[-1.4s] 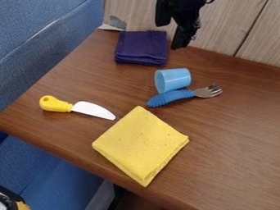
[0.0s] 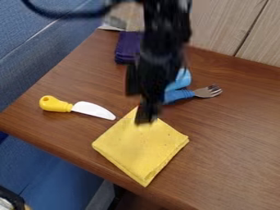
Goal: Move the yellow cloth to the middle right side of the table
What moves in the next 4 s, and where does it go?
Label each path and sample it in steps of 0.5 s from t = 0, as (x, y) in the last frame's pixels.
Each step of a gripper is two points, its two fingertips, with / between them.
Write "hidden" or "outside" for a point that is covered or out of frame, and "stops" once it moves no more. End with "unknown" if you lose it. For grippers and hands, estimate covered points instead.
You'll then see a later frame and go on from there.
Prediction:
yellow cloth: (140, 145) (141, 145) (158, 140) (203, 127) (224, 123) (230, 122) (231, 128) stops
light blue cup: (172, 80) (172, 80) (175, 79) (180, 74) (184, 75) stops
blue-handled fork: (184, 96) (184, 96) (191, 92) (210, 84) (215, 82) stops
black robot gripper: (132, 94)/(143, 123) (131, 111)/(138, 139) (148, 117)/(154, 143) (189, 106)/(199, 130) (210, 102)/(220, 126) (216, 102)/(226, 126) (217, 85)/(229, 110) (205, 66)/(217, 91) (203, 63)/(216, 87)

